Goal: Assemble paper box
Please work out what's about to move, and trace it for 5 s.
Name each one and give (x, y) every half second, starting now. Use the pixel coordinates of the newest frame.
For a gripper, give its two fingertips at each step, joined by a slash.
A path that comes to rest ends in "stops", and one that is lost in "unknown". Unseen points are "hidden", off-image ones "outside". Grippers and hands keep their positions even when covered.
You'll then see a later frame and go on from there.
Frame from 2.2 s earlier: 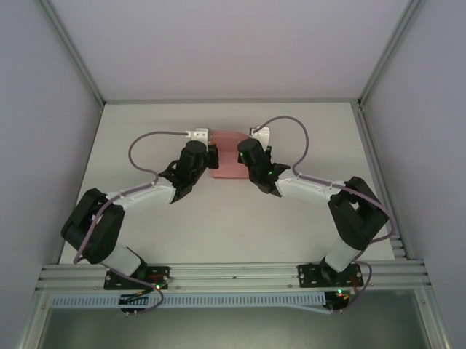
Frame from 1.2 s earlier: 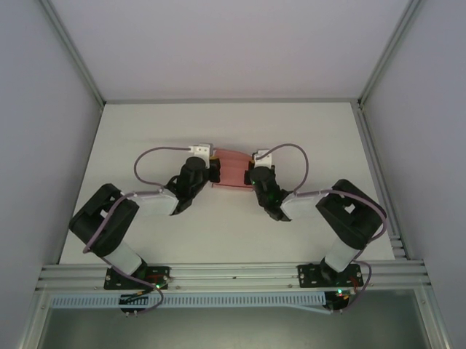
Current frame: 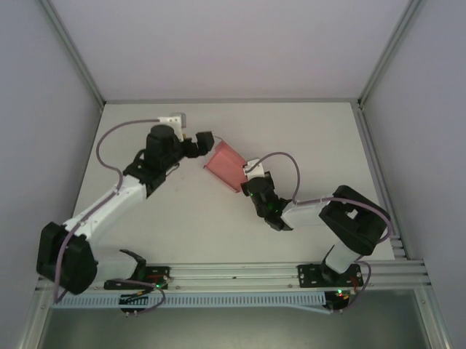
pink paper box: (226, 166) (223, 169) (226, 170) (229, 171) (229, 172) (233, 174) (233, 174) (232, 174) (230, 176) (227, 177) (224, 177)
robot's left gripper: (187, 136)/(210, 133) (214, 141)/(228, 137) (213, 153)/(224, 149) (211, 170)/(221, 167) (210, 171)/(221, 169) (212, 172)/(223, 170) (214, 173)/(225, 171) (212, 167)/(223, 165) (213, 167)/(218, 166) (209, 169)/(211, 169) (208, 169)/(209, 169)
robot's right gripper: (251, 167)/(252, 167) (246, 166)/(246, 165) (245, 167)/(246, 166) (243, 185)/(257, 178) (252, 183)/(277, 177) (238, 169)/(260, 169) (246, 168)/(252, 169) (247, 168)/(252, 168) (248, 168)/(251, 168) (239, 166)/(259, 168) (239, 169)/(252, 176)

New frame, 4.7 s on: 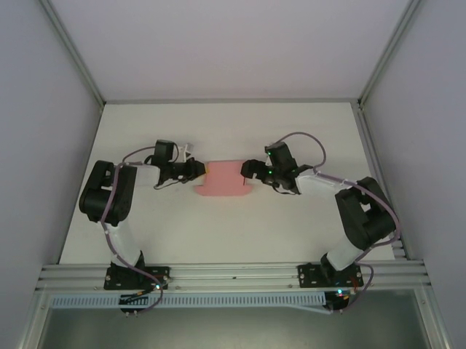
pink paper box: (224, 177) (224, 177) (225, 174) (241, 172) (253, 169) (252, 171) (253, 174) (249, 186) (245, 193) stops
robot's left gripper: (208, 170)/(209, 170) (209, 169)/(209, 169) (199, 157)/(212, 154) (234, 160)/(246, 188) (235, 164)/(243, 191) (235, 163)/(241, 181) (239, 172)/(242, 182) (234, 186)/(235, 196) (229, 187)/(231, 201) stops
robot's right gripper: (243, 168)/(261, 173) (236, 168)/(243, 173) (239, 165)/(243, 168) (257, 162)/(262, 167) (261, 162)/(265, 169) (264, 165)/(267, 173) (265, 163)/(271, 176) (290, 143)/(310, 152) (270, 170)/(282, 162) (262, 185)/(270, 174) (262, 181)/(269, 170)

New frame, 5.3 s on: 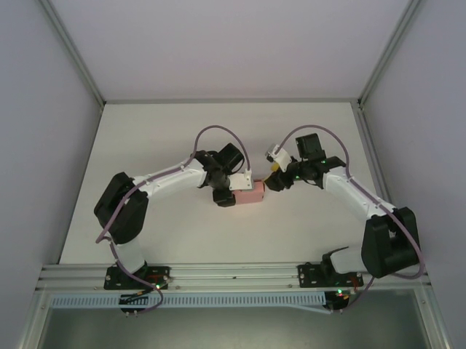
pink paper box: (245, 192) (245, 191) (246, 188) (247, 186) (247, 188) (246, 188) (244, 187) (242, 185) stops
robot's left gripper: (230, 186)/(232, 200) (230, 185)/(232, 200) (231, 183)/(233, 197) (231, 182)/(234, 196) (231, 182)/(234, 196) (232, 179)/(236, 194) (232, 178)/(237, 193) (232, 176)/(236, 188) (231, 175)/(236, 187) (230, 168)/(239, 191) (217, 158)/(233, 180)
robot's right gripper: (264, 179)/(270, 168) (263, 177)/(264, 176) (262, 171)/(262, 171) (264, 172)/(264, 172) (265, 176)/(265, 176) (266, 179)/(266, 179) (262, 177)/(262, 177) (258, 169)/(259, 169) stops

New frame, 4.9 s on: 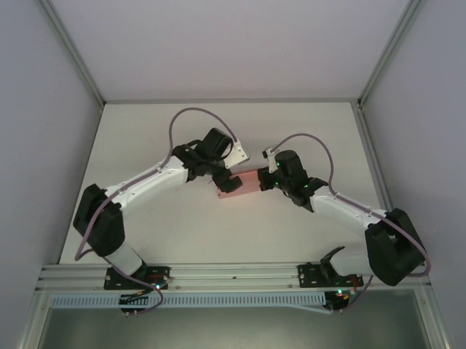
robot's left gripper: (224, 157)/(238, 180) (212, 170)/(220, 176) (213, 174)/(220, 179) (213, 177)/(218, 180) (217, 177)/(217, 177) (219, 175)/(219, 175) (220, 177)/(220, 177) (220, 176)/(220, 176) (222, 176)/(222, 176) (225, 177)/(225, 177) (222, 181)/(230, 184)
robot's right gripper: (258, 169)/(259, 169) (258, 169)/(258, 169) (258, 169)/(258, 169) (258, 169)/(258, 169) (258, 170)/(258, 169) (258, 170)/(258, 170) (260, 173)/(260, 173) (258, 174)/(261, 173) (248, 175)/(271, 170) (260, 173)/(284, 175) (262, 180)/(273, 183)

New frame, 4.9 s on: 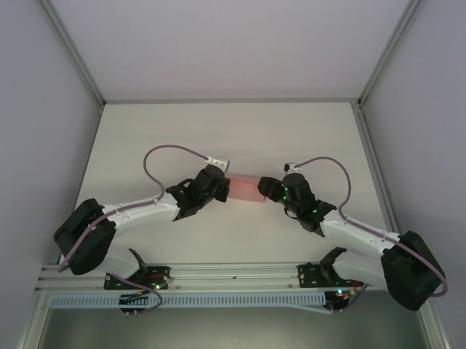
pink paper box: (245, 188) (244, 188) (244, 188) (244, 188) (245, 185) (245, 182) stops
robot's left gripper: (224, 178)/(227, 179) (212, 183)/(234, 192) (209, 173)/(229, 174) (213, 181)/(228, 182) (223, 179)/(224, 179) (226, 176)/(226, 176) (226, 174)/(226, 174) (222, 168)/(229, 168) (204, 144)/(227, 146) (152, 157)/(180, 154) (150, 162)/(177, 158)
robot's right gripper: (262, 179)/(274, 182) (262, 179)/(270, 183) (262, 179)/(269, 182) (265, 180)/(267, 181) (264, 178)/(266, 179) (266, 175)/(268, 176) (266, 174)/(267, 175) (264, 174)/(271, 176) (251, 157)/(271, 152) (235, 186)/(248, 164) (243, 180)/(247, 167)

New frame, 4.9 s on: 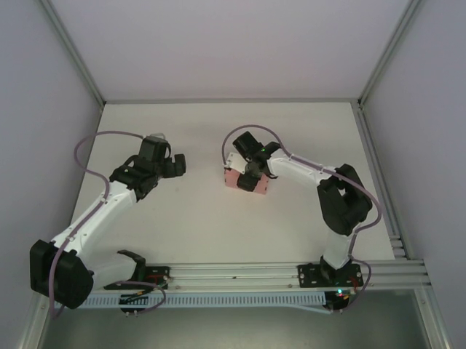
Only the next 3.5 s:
robot's left gripper: (150, 162)/(178, 159) (149, 162)/(177, 158) (149, 164)/(176, 160) (149, 163)/(176, 159) (146, 158)/(174, 153) (121, 164)/(147, 158) (130, 163)/(155, 162) (130, 159)/(155, 158)
robot's right gripper: (242, 182)/(248, 167) (246, 169)/(249, 160) (246, 179)/(246, 167) (249, 194)/(254, 170) (283, 148)/(311, 138) (316, 163)/(343, 167) (314, 161)/(338, 164) (312, 157)/(337, 160)

